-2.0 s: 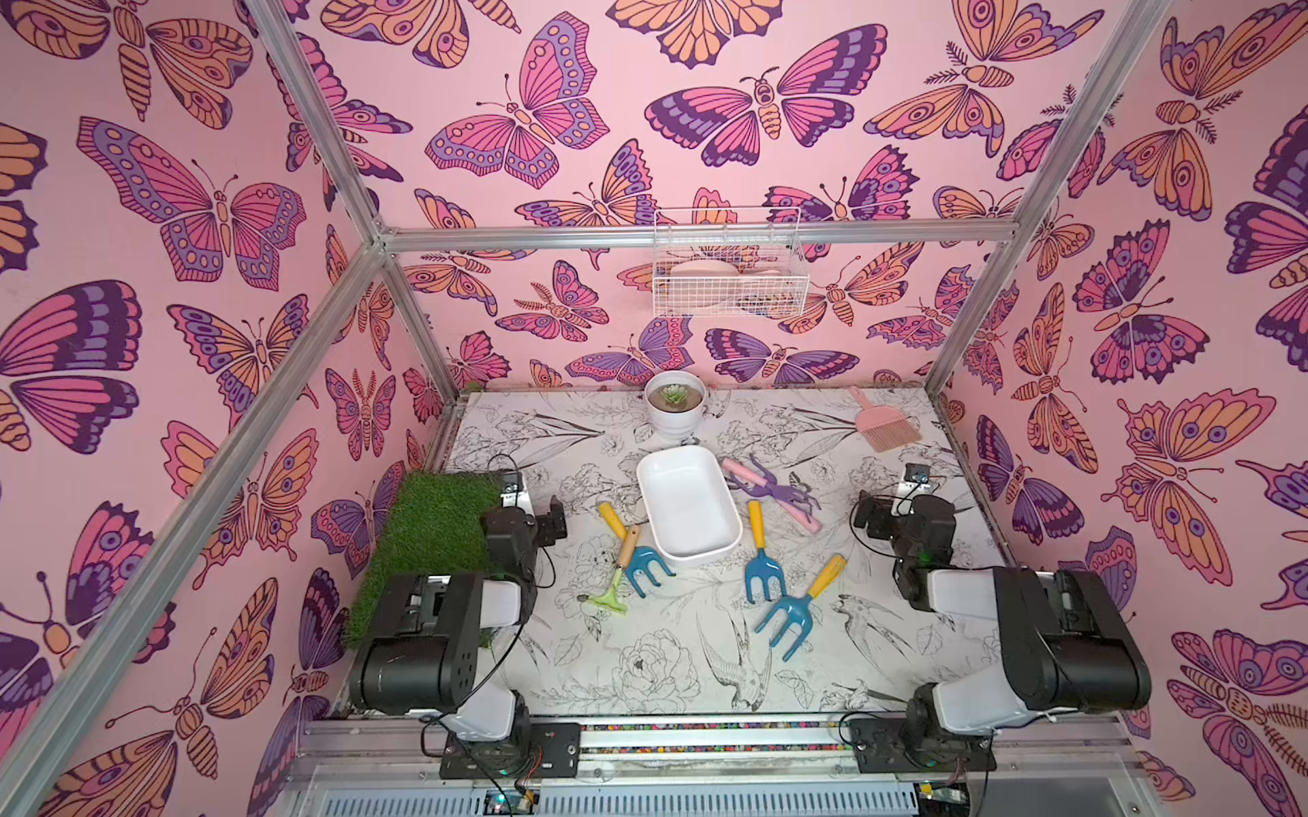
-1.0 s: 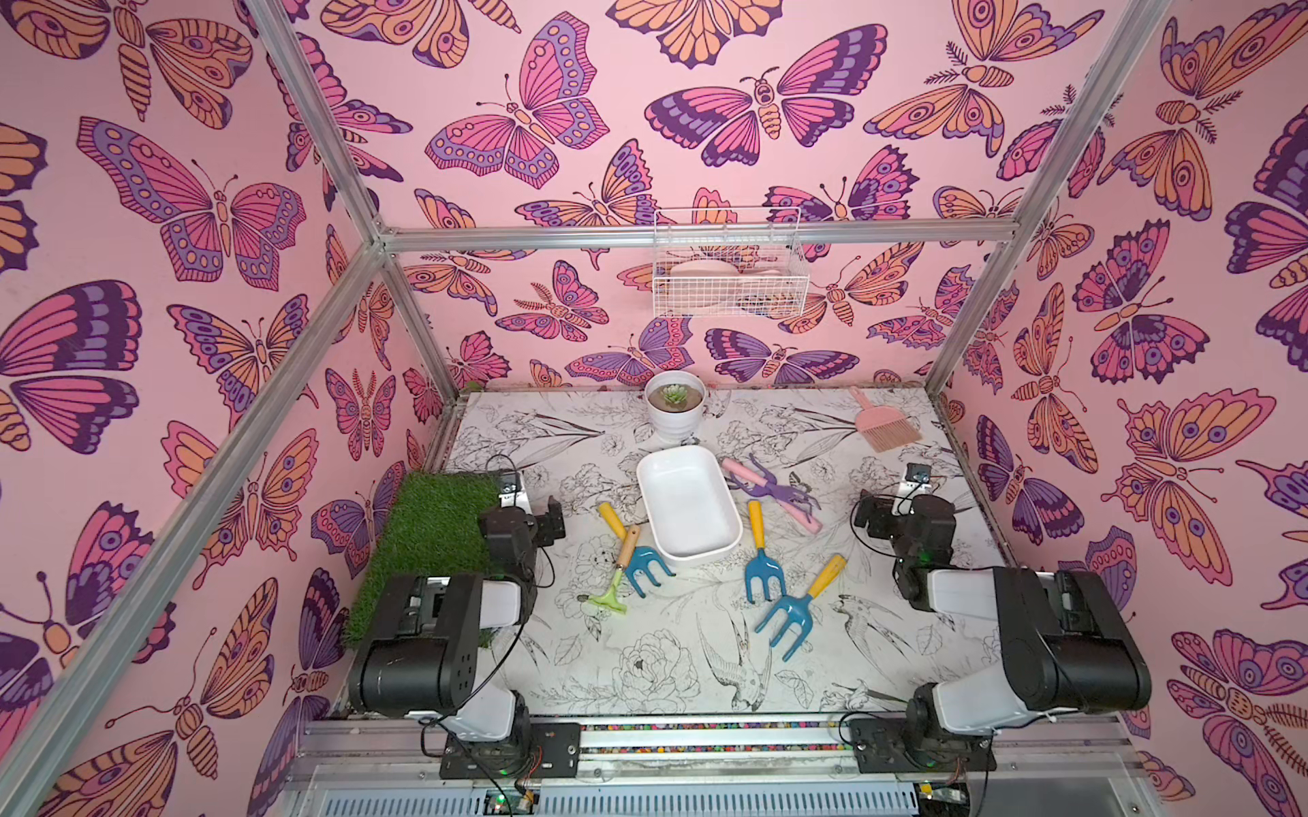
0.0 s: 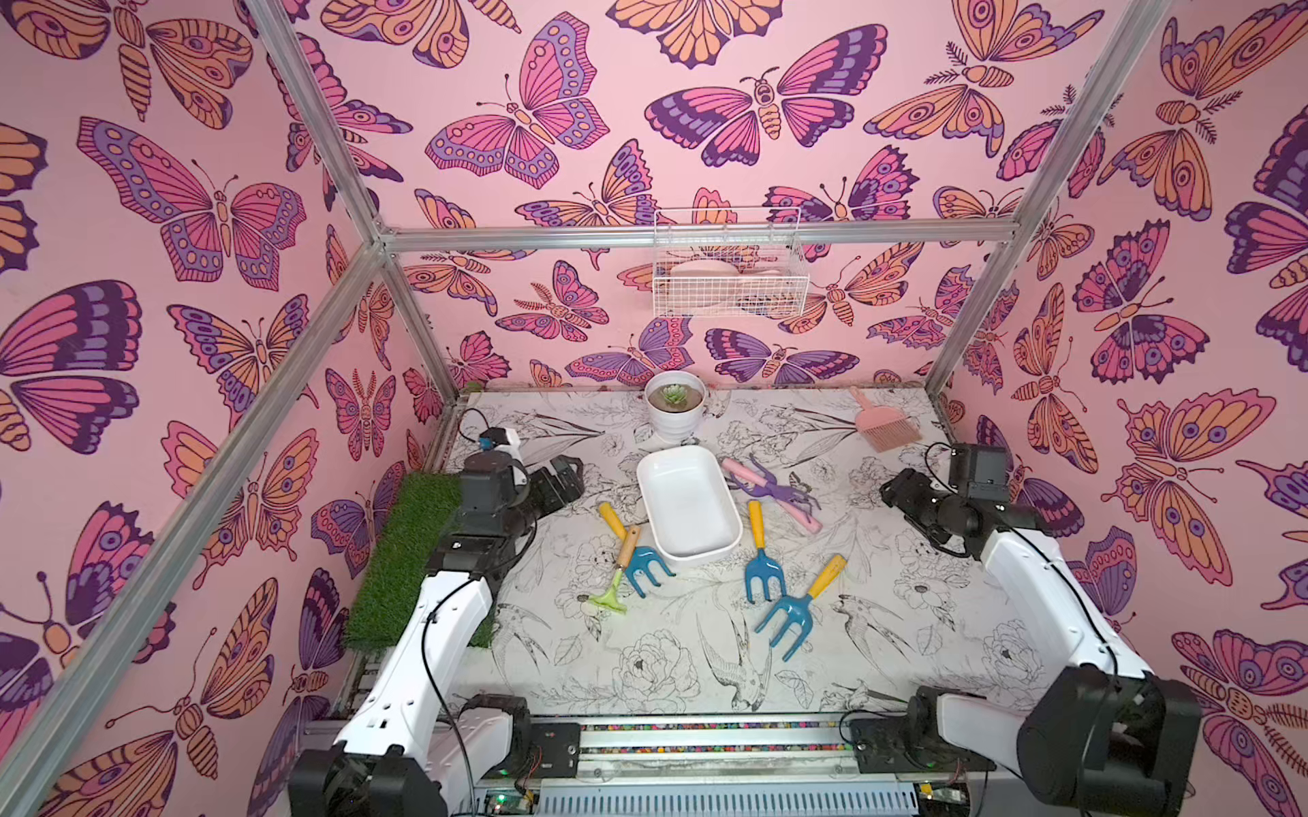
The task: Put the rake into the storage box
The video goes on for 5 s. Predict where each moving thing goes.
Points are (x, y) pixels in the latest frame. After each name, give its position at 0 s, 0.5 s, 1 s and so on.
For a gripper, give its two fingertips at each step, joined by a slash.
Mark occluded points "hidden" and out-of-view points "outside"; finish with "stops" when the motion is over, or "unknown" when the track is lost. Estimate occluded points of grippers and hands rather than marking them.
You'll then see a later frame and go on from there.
green rake with wooden handle: (615, 574) (615, 574) (615, 574) (615, 574) (615, 574) (615, 572) (609, 562) (645, 525) (681, 492) (702, 497) (705, 517)
robot's left gripper: (538, 484)/(580, 462) (595, 539)/(633, 527) (600, 565)/(635, 567) (610, 558)/(633, 563) (616, 558)/(632, 562) (616, 555)/(627, 557) (607, 541)/(619, 541) (637, 495)/(649, 492) (670, 477)/(681, 472) (695, 488)/(706, 483) (692, 495)/(716, 484)
robot's right gripper: (882, 489)/(910, 513) (820, 527)/(848, 544) (813, 540)/(842, 556) (811, 543)/(839, 559) (810, 543)/(838, 559) (810, 543)/(837, 559) (807, 529)/(835, 541) (774, 517)/(804, 523) stops

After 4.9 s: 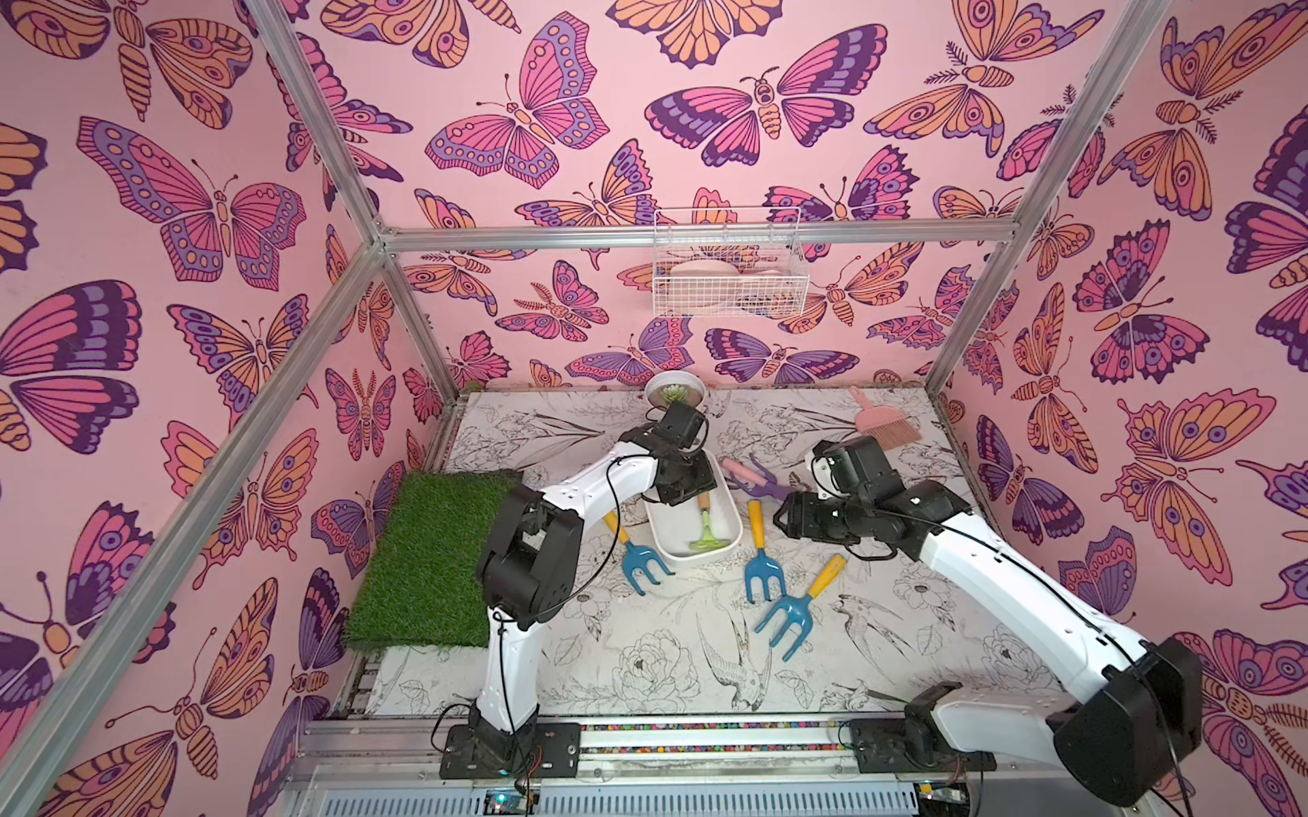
blue fork with yellow handle: (797, 609) (797, 609) (797, 609) (797, 609) (797, 609) (797, 609) (807, 615) (826, 605) (795, 543) (750, 488) (729, 490)
robot's left gripper: (694, 495)/(716, 485) (684, 477)/(707, 468) (645, 497)/(670, 489) (614, 536)/(639, 527) (600, 543)/(627, 533) (594, 543)/(620, 531) (596, 547)/(622, 535) (610, 534)/(635, 524) (691, 493)/(709, 484) (722, 481)/(734, 472) (731, 485)/(739, 478)
robot's right gripper: (774, 520)/(806, 525) (786, 519)/(819, 524) (814, 530)/(848, 541) (821, 561)/(848, 574) (815, 567)/(839, 579) (813, 570)/(835, 582) (819, 578)/(832, 585) (836, 568)/(850, 574) (790, 499)/(799, 504) (742, 451)/(745, 458) (713, 450)/(716, 457)

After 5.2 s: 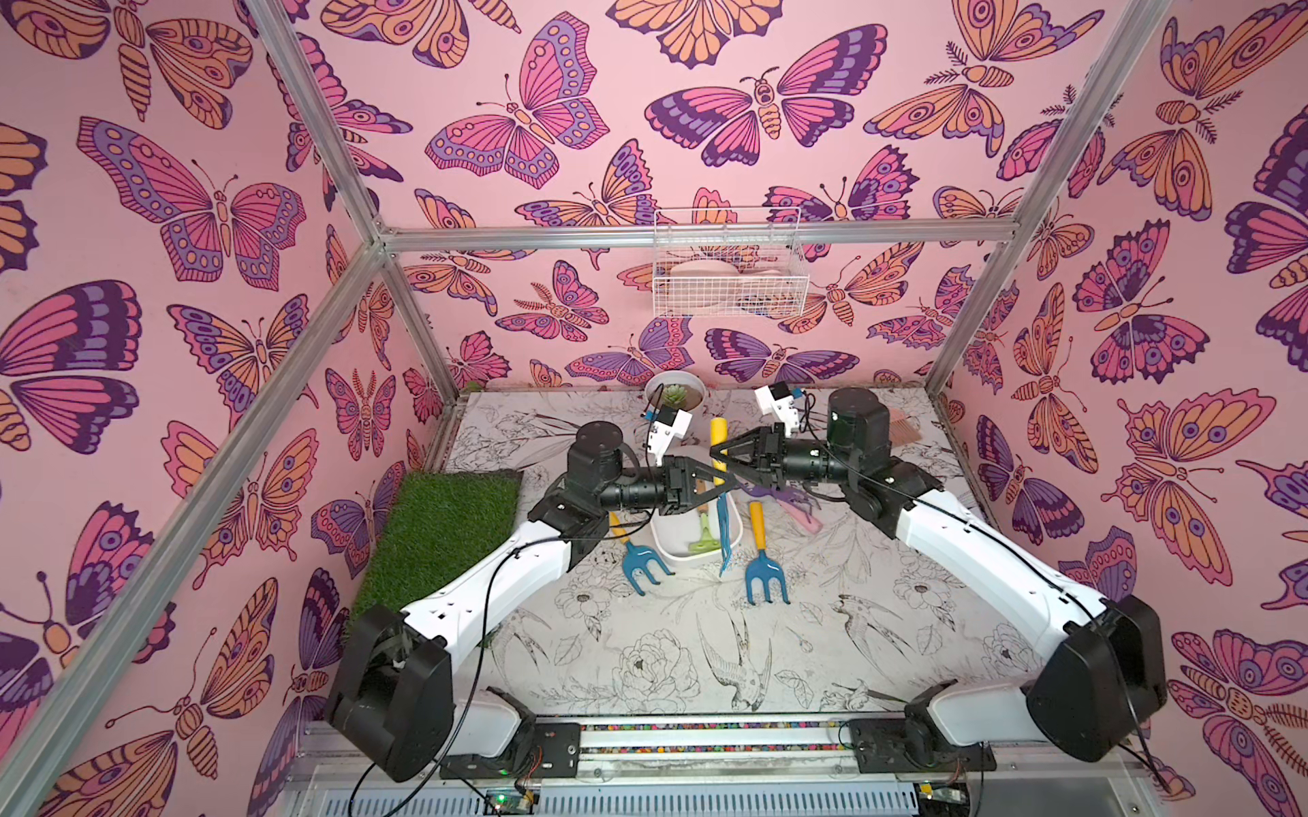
blue fork with yellow handle: (721, 490) (716, 499) (692, 504) (663, 498) (673, 482) (675, 497) (677, 509) stops
robot's left gripper: (732, 486)/(736, 483) (728, 494)/(732, 491) (697, 494)/(704, 492) (660, 484)/(668, 480) (673, 469)/(682, 467) (669, 492)/(678, 489) (669, 503)/(677, 500) (669, 495)/(687, 490) (663, 461)/(683, 456) (608, 493)/(629, 486) (583, 555)/(605, 544)
robot's right gripper: (712, 451)/(714, 458) (729, 431)/(750, 453) (779, 467)/(820, 485) (782, 494)/(825, 509) (777, 497)/(819, 512) (776, 505)/(818, 519) (778, 509)/(821, 523) (779, 510)/(822, 524) (775, 521)/(813, 531) (763, 517)/(794, 525) (755, 518)/(781, 524)

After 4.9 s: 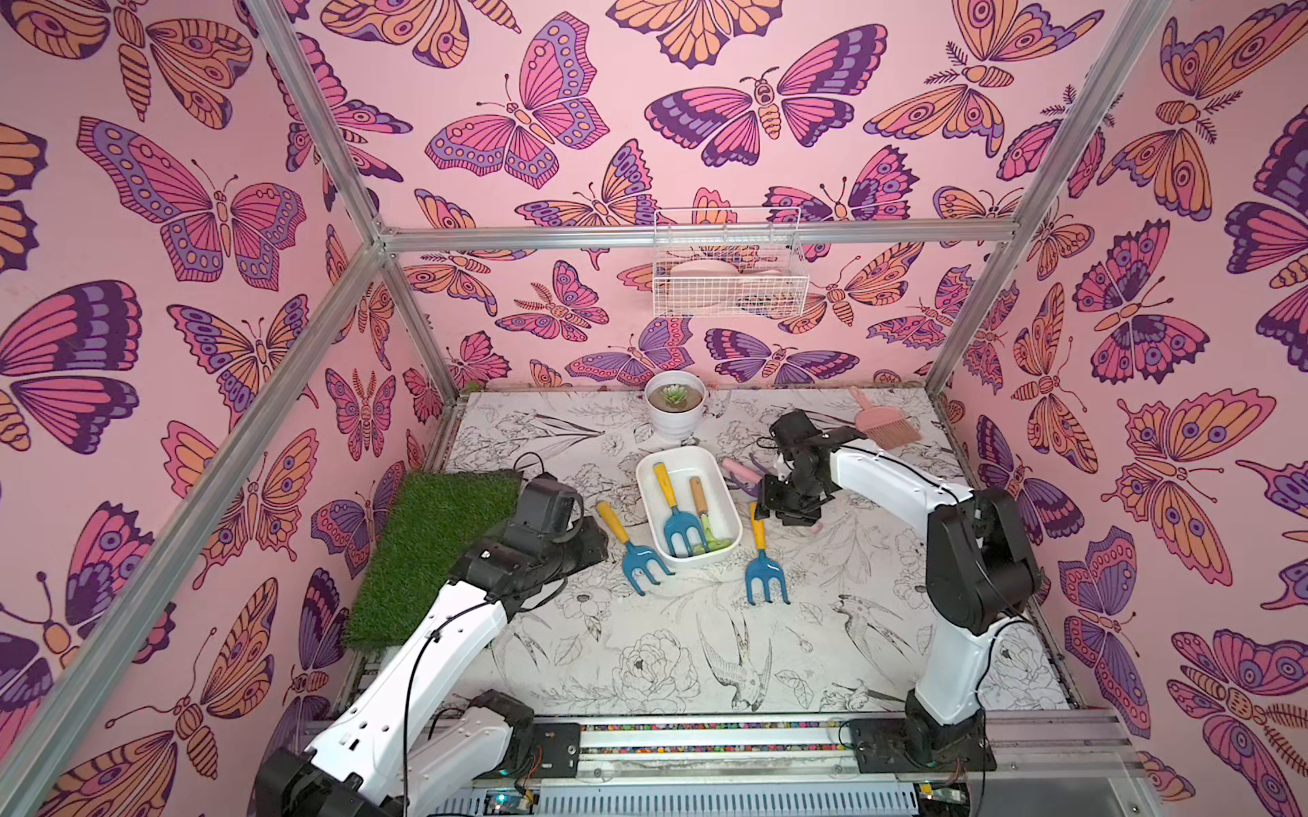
blue rake with yellow handle: (764, 558) (764, 558) (765, 558) (772, 563) (789, 560) (768, 517) (730, 498) (714, 496) (705, 496) (709, 504) (703, 511)
robot's left gripper: (584, 547)/(606, 536) (583, 577)/(603, 565) (583, 576)/(602, 563) (584, 574)/(603, 561) (593, 570)/(611, 557) (600, 564)/(617, 551) (615, 555)/(631, 543) (608, 549)/(623, 536) (601, 546)/(616, 533) (599, 551)/(613, 537) (588, 558)/(604, 544)
robot's right gripper: (755, 517)/(783, 523) (752, 527)/(773, 531) (752, 528)/(766, 530) (762, 536)/(775, 537) (775, 522)/(788, 521) (747, 480)/(759, 477) (706, 465)/(718, 461) (691, 463)/(702, 460) (686, 467)/(697, 465) (688, 476)/(699, 474) (687, 474)/(711, 468)

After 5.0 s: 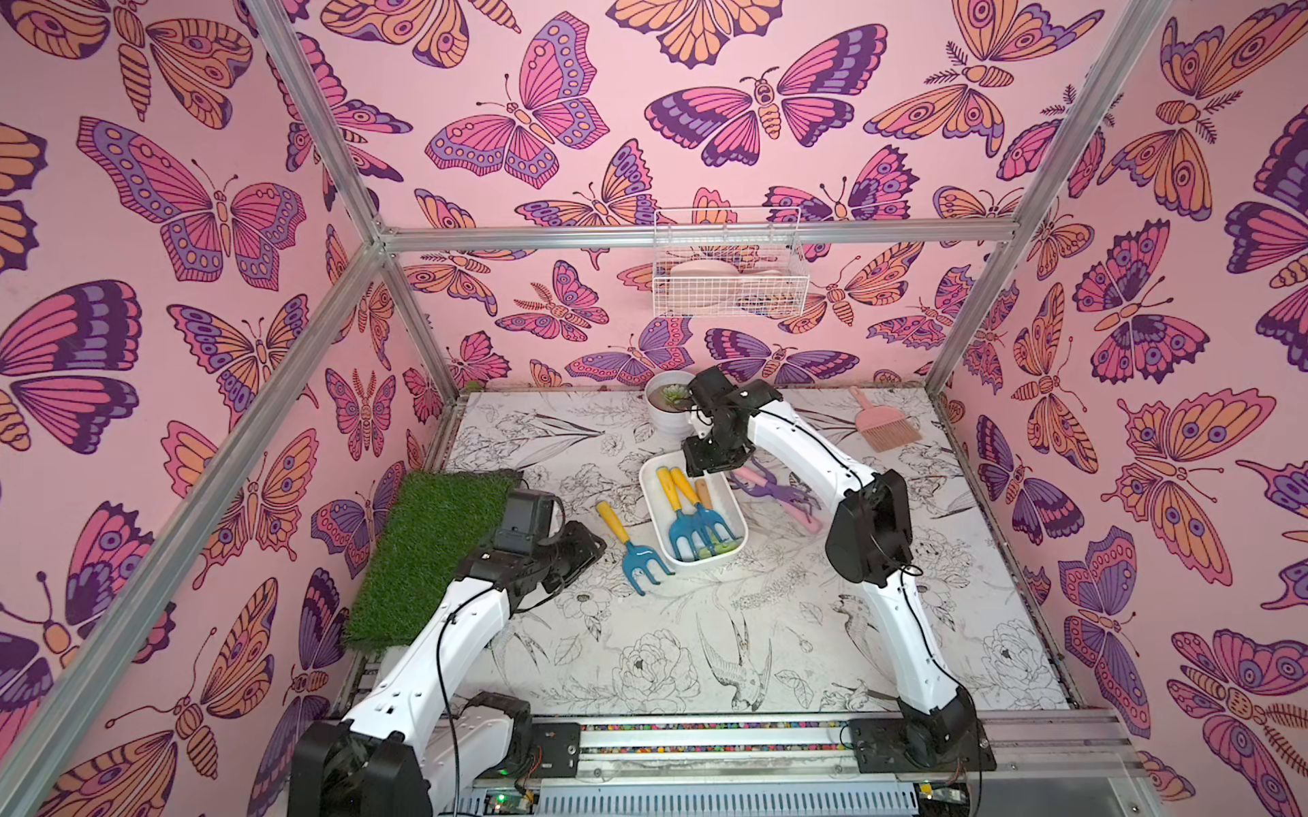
blue rake with yellow handle: (636, 549) (636, 549) (636, 549) (636, 549) (636, 549) (634, 551) (613, 566) (611, 562) (634, 529) (668, 500) (679, 507)
robot's left gripper: (588, 558)/(604, 544) (572, 550)/(590, 537) (576, 531)/(595, 518) (594, 527)/(613, 516) (605, 529)/(623, 519) (606, 529)/(621, 522) (598, 539)/(610, 535) (599, 529)/(610, 525) (622, 492)/(633, 487) (655, 467)/(666, 462) (665, 477)/(676, 472)
robot's right gripper: (687, 474)/(711, 468) (720, 445)/(749, 439) (747, 468)/(785, 460) (745, 501)/(785, 494) (739, 508)/(778, 502) (739, 518)/(775, 514) (739, 520)/(775, 516) stops

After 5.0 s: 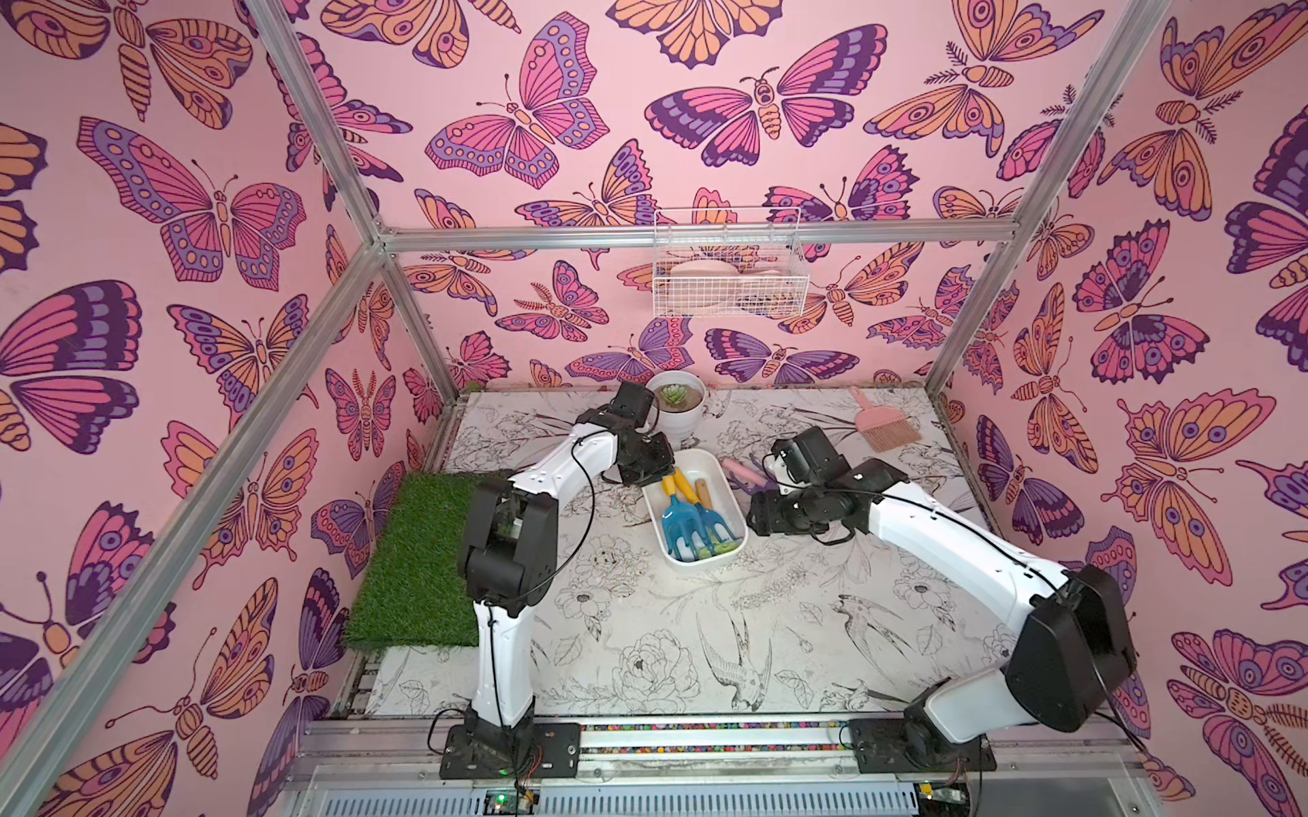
robot's left gripper: (665, 477)/(676, 472) (663, 489)/(678, 481) (652, 457)/(665, 450) (628, 519)/(641, 512) (620, 548)/(632, 541) stops
robot's right gripper: (748, 521)/(783, 521) (752, 518)/(789, 518) (760, 498)/(794, 499) (778, 483)/(808, 487) (789, 496)/(811, 495) (783, 496)/(801, 493) (782, 499)/(800, 496) (774, 497)/(792, 494) (776, 511)/(791, 508) (784, 509)/(789, 508) (794, 494)/(797, 493)

